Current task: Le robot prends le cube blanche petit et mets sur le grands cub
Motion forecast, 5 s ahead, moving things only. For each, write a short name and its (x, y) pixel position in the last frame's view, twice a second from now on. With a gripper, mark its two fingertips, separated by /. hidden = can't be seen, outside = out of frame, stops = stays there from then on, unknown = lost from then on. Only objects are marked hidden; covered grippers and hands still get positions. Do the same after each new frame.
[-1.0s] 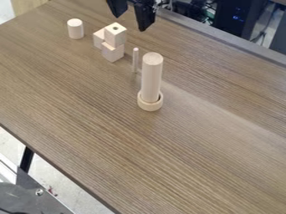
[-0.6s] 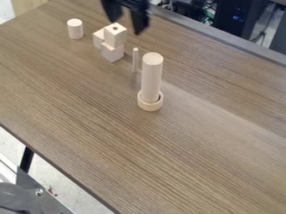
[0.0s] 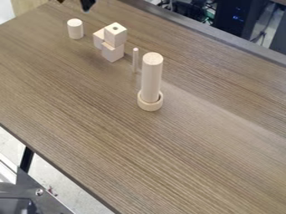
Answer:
short wooden cylinder: (76, 29) (76, 29) (76, 29) (76, 29) (76, 29) (77, 28) (80, 22) (92, 0) (114, 0) (133, 8) (150, 21)
black robot gripper: (61, 2)/(86, 10) (55, 4)/(79, 13) (52, 17)/(74, 26) (56, 21)/(77, 29) (64, 23)/(83, 31) (71, 23)/(88, 30) (72, 17)/(88, 22) outside outside outside (141, 15)/(162, 24)

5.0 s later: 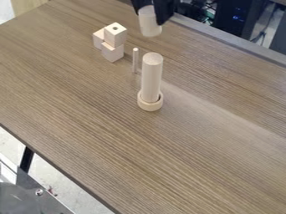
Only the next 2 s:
short wooden cylinder: (150, 21) (150, 34) (149, 39) (150, 41) (151, 42)
black robot gripper: (141, 15)/(162, 24) (142, 27)/(162, 37) (140, 31)/(160, 43) (142, 33)/(162, 45) (143, 34)/(163, 46)

